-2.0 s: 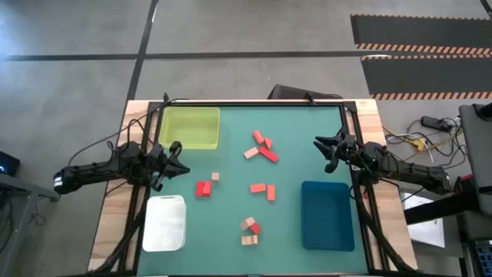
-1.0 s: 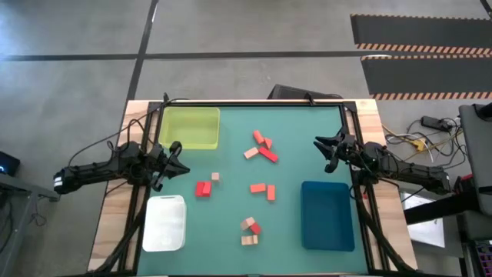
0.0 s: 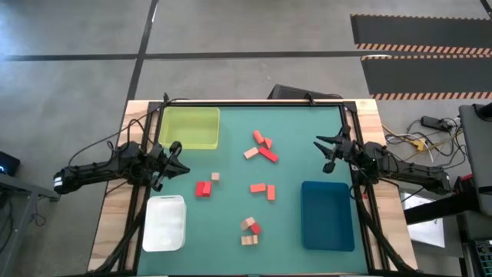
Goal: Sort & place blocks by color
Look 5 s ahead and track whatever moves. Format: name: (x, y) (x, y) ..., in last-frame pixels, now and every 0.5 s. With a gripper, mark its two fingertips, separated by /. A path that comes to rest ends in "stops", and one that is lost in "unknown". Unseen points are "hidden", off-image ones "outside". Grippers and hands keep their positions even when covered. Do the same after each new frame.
robot's left gripper: (192, 173)/(192, 173) (192, 173)/(192, 173) (193, 165)/(193, 165) (166, 152)/(166, 152) (153, 143)/(153, 143) (140, 126)/(140, 126) (194, 125)/(194, 125) (199, 166)/(199, 166) (211, 181)/(211, 181) (221, 183)/(221, 183) (216, 180)/(221, 181)
robot's right gripper: (311, 144)/(313, 140) (311, 143)/(313, 139) (316, 135)/(316, 134) (320, 131)/(320, 129) (321, 129)/(320, 128) (331, 118)/(330, 116) (325, 113)/(326, 111) (322, 115)/(323, 113) (322, 115)/(323, 113) (321, 117)/(322, 115) (321, 120)/(321, 117)

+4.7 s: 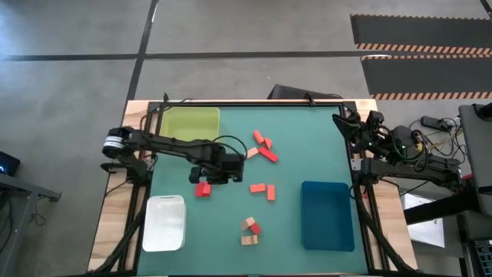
small wooden cube: hidden hidden (215, 177) (215, 177) (213, 173) (207, 162) (202, 151) (197, 139) (194, 124) (191, 122) (189, 124)
robot's left gripper: (221, 183)/(221, 183) (209, 180)/(217, 180) (211, 175)/(220, 175) (209, 176)/(218, 177) (212, 177)/(218, 177) (217, 177)/(223, 178) (210, 162)/(216, 164) (193, 130)/(199, 131) (192, 120)/(198, 122) (186, 125)/(192, 126) (185, 125)/(191, 125)

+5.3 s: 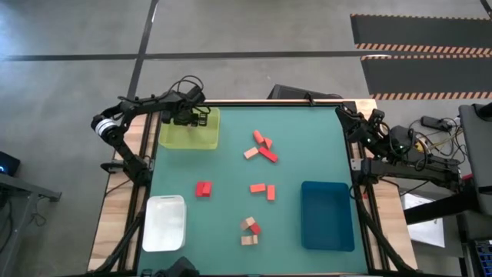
robot's left gripper: (185, 124)/(192, 124) (186, 124)/(193, 124) (193, 116)/(200, 117) (202, 114)/(208, 116) (208, 121)/(213, 124) stops
robot's right gripper: (324, 112)/(325, 111) (323, 112)/(324, 111) (304, 119)/(305, 119) (289, 122)/(292, 122) (281, 131)/(284, 130) (273, 137)/(277, 136) (268, 141)/(275, 139) (264, 142)/(275, 138) (265, 144)/(275, 140) stops

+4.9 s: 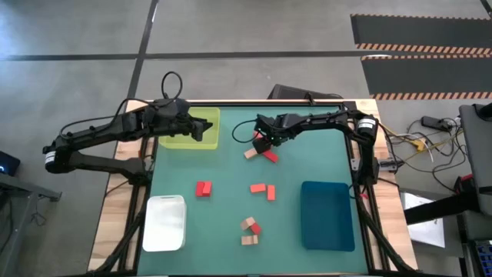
orange triangular block: hidden (261, 138) (263, 136) (277, 142) (298, 177) (314, 200) (315, 199) (318, 198) (319, 199) (319, 199) hidden
robot's right gripper: (265, 144)/(273, 141) (268, 144)/(272, 142) (273, 138)/(277, 137) (281, 145)/(283, 143) (302, 187)/(304, 185) (320, 207)/(322, 203) (318, 205)/(320, 202) (321, 202)/(323, 199) (321, 203)/(324, 198) (317, 209)/(321, 204) (297, 191)/(301, 187)

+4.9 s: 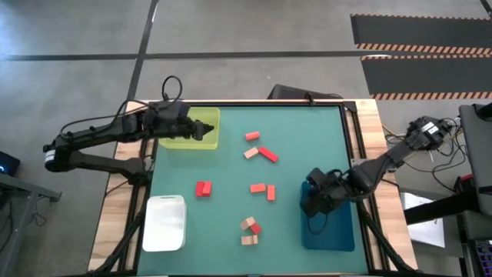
red rectangular block: (207, 189) (207, 189) (207, 189) (207, 189) (207, 189) (206, 189) (209, 190) (212, 192) (213, 192) (214, 193) (178, 221)
robot's left gripper: (209, 127)/(213, 128) (215, 150)/(220, 149) (221, 188)/(228, 187) (200, 192)/(209, 194) (204, 190)/(212, 193) (205, 189)/(212, 192) (204, 189)/(212, 192) (209, 190)/(216, 193) (211, 193)/(216, 195) (212, 193)/(217, 194) (174, 219)/(181, 220)
robot's right gripper: (301, 197)/(305, 193) (289, 165)/(292, 160) stops

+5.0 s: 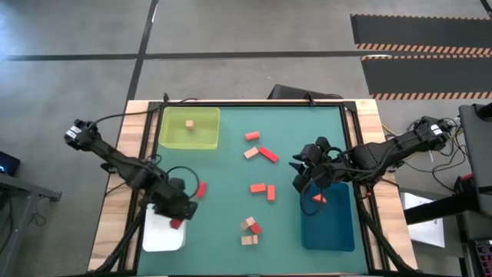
red rectangular block: (178, 221) (172, 219) (167, 218) stops
robot's left gripper: (174, 219)/(181, 220) (164, 216)/(171, 218) (162, 216)/(169, 218) (162, 216)/(169, 219) (162, 216)/(169, 219) (162, 217)/(169, 219) (161, 218)/(171, 222) (174, 217)/(184, 221) (195, 184)/(204, 188) (202, 171)/(210, 177) (199, 159)/(205, 165)
robot's right gripper: (289, 163)/(292, 158) (289, 162)/(292, 157) (289, 162)/(292, 157) (289, 162)/(292, 157) (289, 162)/(292, 157) (289, 162)/(292, 157) (289, 164)/(292, 158) (287, 163)/(290, 159) (285, 154)/(288, 150) (273, 162)/(276, 158) (265, 178)/(265, 172)

